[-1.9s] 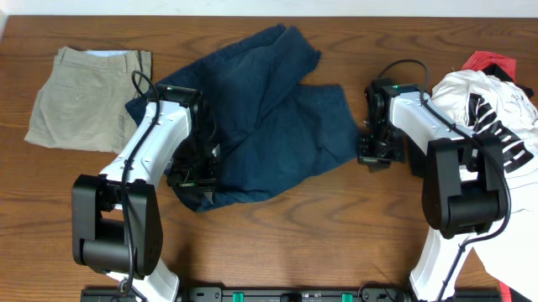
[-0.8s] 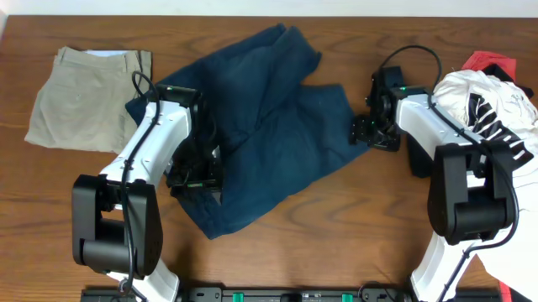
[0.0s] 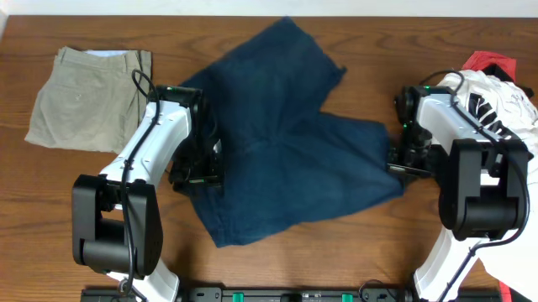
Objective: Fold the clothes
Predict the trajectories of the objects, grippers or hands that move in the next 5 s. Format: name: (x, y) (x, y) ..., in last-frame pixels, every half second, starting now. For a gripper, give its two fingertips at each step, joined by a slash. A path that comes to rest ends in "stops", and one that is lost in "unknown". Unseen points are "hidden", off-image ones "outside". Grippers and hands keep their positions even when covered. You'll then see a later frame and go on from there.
navy blue shorts: (273, 141) (282, 143) (282, 143) (280, 143) (288, 140) (297, 138) (300, 138) (298, 139) (292, 140) stops
left gripper: (219, 192)/(181, 190) (220, 170)/(182, 174) (220, 154)/(190, 170) (223, 158)/(194, 175) (225, 156)/(208, 167) (227, 151)/(222, 156) (227, 137)/(223, 142) (222, 124)/(219, 135) (211, 125)/(208, 149) (205, 145)/(200, 174) (208, 168)/(194, 197)
right gripper: (392, 172)/(393, 167) (395, 138)/(398, 116) (363, 91)/(360, 70) (348, 95)/(347, 77) (353, 96)/(354, 84) (367, 98)/(368, 93) (389, 111)/(390, 106) (411, 127)/(410, 117) (422, 162)/(412, 146) (417, 202)/(398, 186) (408, 220)/(389, 198)

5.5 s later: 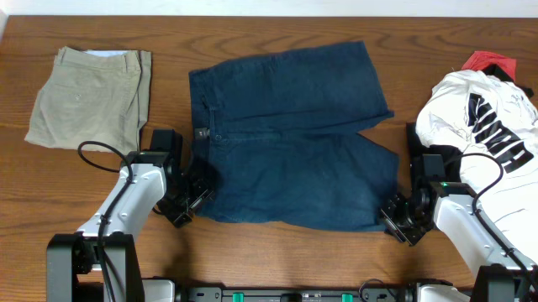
navy blue shorts: (292, 140) (292, 141) (292, 142) (292, 143) (293, 126) (292, 114) (286, 113) (283, 113) (282, 112) (285, 113) (289, 128)
left gripper: (210, 191)/(188, 220) (209, 196)/(193, 217) (208, 201)/(198, 214) (207, 206)/(203, 211) (200, 173)/(197, 178) (196, 130)/(194, 135) (201, 105)/(193, 100) (203, 119)/(188, 100) (207, 137)/(188, 114) (208, 138)/(205, 143) (205, 150)/(202, 154)
right gripper: (398, 237)/(381, 211) (398, 231)/(385, 212) (397, 223)/(390, 211) (397, 216)/(394, 211) (402, 148)/(402, 143) (391, 91)/(393, 85) (355, 86)/(357, 69) (344, 114)/(347, 91) (351, 141)/(355, 117) (351, 143)/(352, 126) (355, 115)/(356, 106)

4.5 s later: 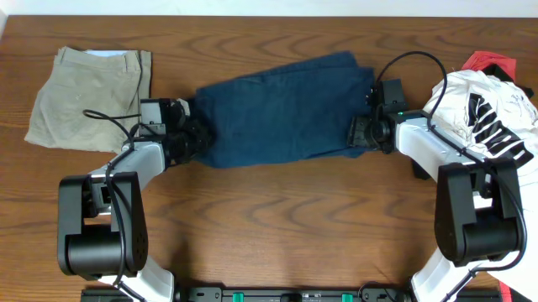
navy blue shorts: (285, 113) (289, 128) (272, 144) (272, 155) (281, 158) (287, 160) (290, 161) (292, 161) (292, 162) (298, 142) (301, 128)
left gripper: (208, 138)/(205, 143) (205, 150)/(202, 154) (212, 148)/(210, 153) (222, 147)/(220, 152) (256, 150)/(255, 155) (297, 153)/(295, 158) (286, 137)/(278, 127) (263, 129)/(254, 112) (256, 139)/(253, 136) (253, 136)/(253, 141) (256, 122)/(253, 115)
right gripper: (351, 143)/(352, 126) (355, 115)/(356, 106) (276, 158)/(272, 149) (270, 164)/(263, 133) (306, 165)/(303, 135) (331, 166)/(331, 143) (353, 138)/(356, 117) (331, 145)/(338, 115) (319, 187)/(322, 168) (339, 175)/(339, 161) (343, 155)/(344, 133)

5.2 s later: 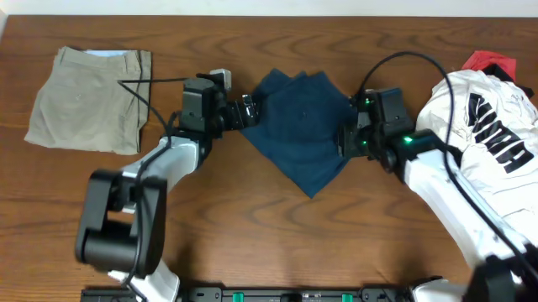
navy blue shorts: (301, 128) (311, 133) (312, 140) (318, 140) (324, 140) (285, 128) (179, 99) (94, 76) (91, 79) stops
left gripper: (257, 116)/(253, 101) (260, 144)/(258, 148) (267, 148)/(259, 133) (272, 148)/(265, 138) (280, 151)/(276, 150) (248, 140)/(246, 144) (157, 109)/(154, 113) (92, 82)/(84, 81) (156, 103)/(143, 84) (223, 163)/(220, 138) (220, 200)/(220, 171)
right gripper: (341, 154)/(342, 129) (344, 163)/(344, 138) (358, 166)/(358, 138) (358, 167)/(358, 139) (358, 169)/(358, 140) (358, 170)/(358, 141) (359, 171)/(359, 143) (358, 171)/(358, 143) (363, 169)/(364, 141) (381, 172)/(385, 145) (394, 193)/(397, 163)

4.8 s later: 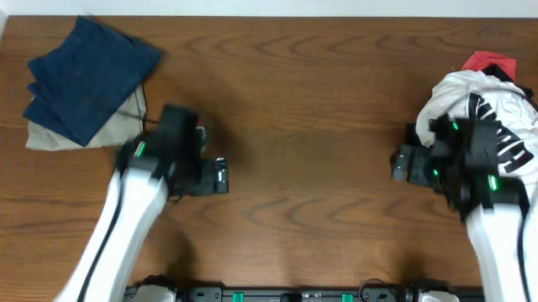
left gripper: (224, 189)/(224, 162) (214, 216)/(213, 185) (209, 226)/(209, 194) (209, 226)/(209, 194) (209, 226)/(209, 194) (209, 226)/(209, 194) (207, 226)/(205, 194) (196, 217)/(180, 191) (189, 177)/(148, 176) (187, 168)/(141, 173) (187, 168)/(141, 173)
right gripper: (393, 178)/(397, 149) (395, 217)/(397, 184) (394, 239)/(396, 206) (391, 227)/(394, 187) (384, 182)/(428, 169) (384, 174)/(433, 166) stops

